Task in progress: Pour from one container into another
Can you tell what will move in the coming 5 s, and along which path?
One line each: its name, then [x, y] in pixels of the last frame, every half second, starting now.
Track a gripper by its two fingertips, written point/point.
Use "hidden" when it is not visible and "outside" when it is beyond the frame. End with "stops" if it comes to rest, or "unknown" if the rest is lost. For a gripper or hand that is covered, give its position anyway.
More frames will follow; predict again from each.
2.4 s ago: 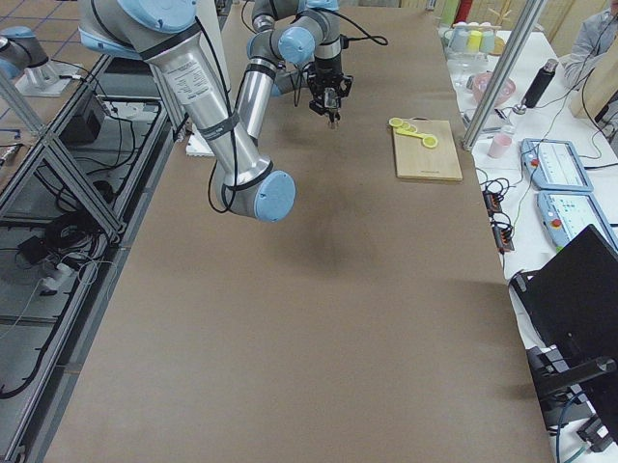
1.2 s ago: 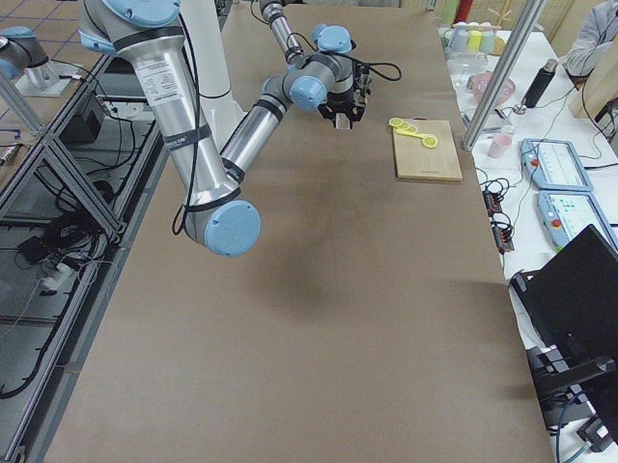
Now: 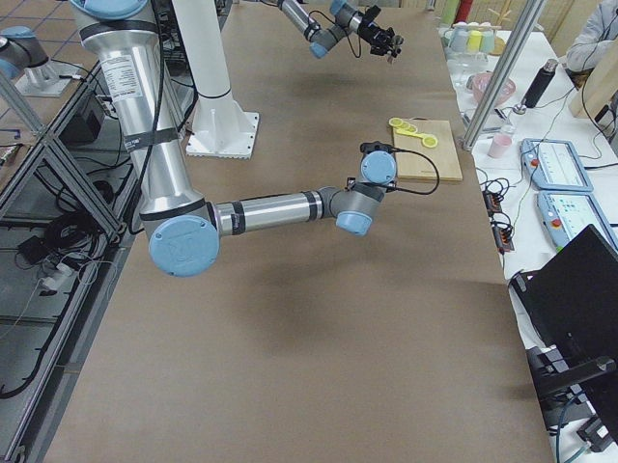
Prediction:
steel jigger: [394, 49] [399, 46] [401, 44] [397, 44] [391, 44] [383, 44] [376, 48] [372, 52] [369, 53] [366, 55] [363, 59]
robot's left gripper: [399, 55]/[396, 58] [405, 52]/[402, 55] [408, 46]/[406, 49] [403, 44]/[403, 47] [394, 46]/[395, 49] [387, 44]/[388, 46] [378, 51]/[380, 53] [375, 51]/[377, 52] [372, 52]/[374, 54] [369, 55]/[371, 56] [364, 61]/[366, 63]
robot's right gripper: [362, 188]/[377, 189] [355, 199]/[370, 201] [357, 193]/[370, 196] [348, 185]/[361, 189] [345, 184]/[357, 187] [337, 187]/[350, 189] [338, 192]/[351, 193] [345, 191]/[357, 193] stops

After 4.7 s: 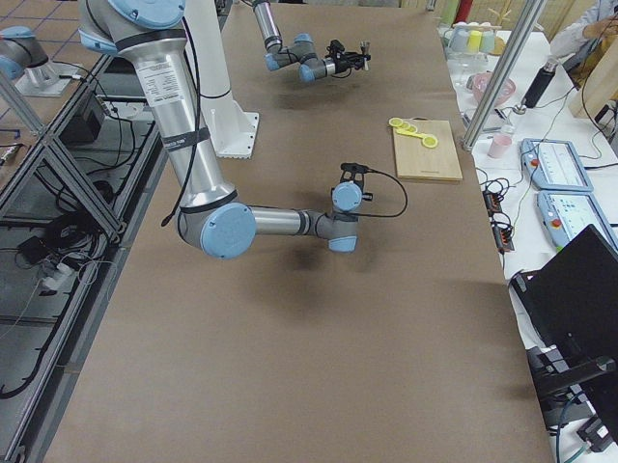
steel jigger: [365, 56] [361, 61] [357, 66] [355, 67] stops
robot's left gripper: [367, 57]/[369, 59] [363, 63]/[365, 65] [360, 67]/[361, 69] [359, 68]/[360, 70] [358, 68]/[360, 70] [358, 68]/[360, 70] [358, 68]/[360, 70] [358, 68]/[360, 70] [358, 68]/[360, 71] [355, 66]/[360, 73] [353, 64]/[360, 74]
robot's right gripper: [347, 193]/[360, 195] [348, 193]/[361, 195] [347, 192]/[363, 194] [344, 190]/[367, 194] [346, 182]/[370, 185] [358, 170]/[383, 176] [372, 172]/[397, 182] [386, 180]/[406, 197] [396, 202]/[413, 223] [406, 230]/[421, 251] [388, 254]/[397, 279]

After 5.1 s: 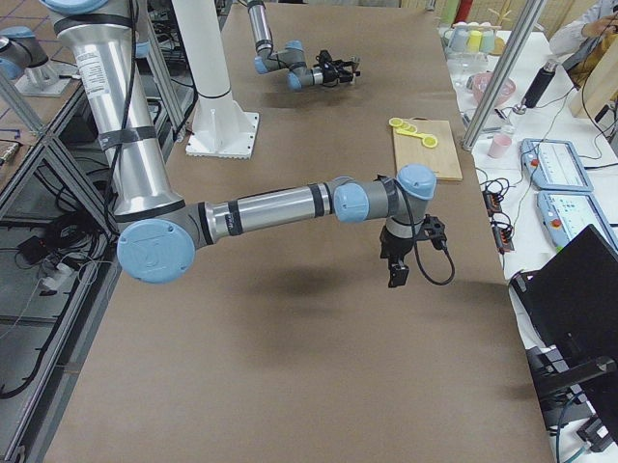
robot's left gripper: [353, 64]/[360, 74] [349, 64]/[355, 74] [344, 60]/[348, 70] [340, 50]/[344, 59] [340, 43]/[344, 53] [340, 40]/[344, 50] [343, 37]/[347, 47] [347, 33]/[351, 43] [360, 21]/[361, 34] [376, 13]/[373, 28] [388, 9]/[383, 24]
robot's right gripper: [384, 260]/[391, 286] [345, 283]/[345, 314] [309, 293]/[305, 326] [306, 300]/[302, 334] stops

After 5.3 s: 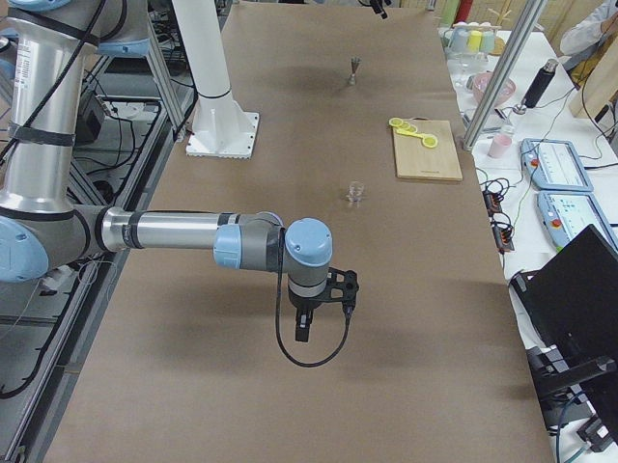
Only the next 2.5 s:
robot's left gripper: [389, 7]/[385, 20] [378, 8]/[379, 17] [363, 6]/[367, 15] [356, 4]/[358, 13] outside/[360, 7] outside/[354, 1]

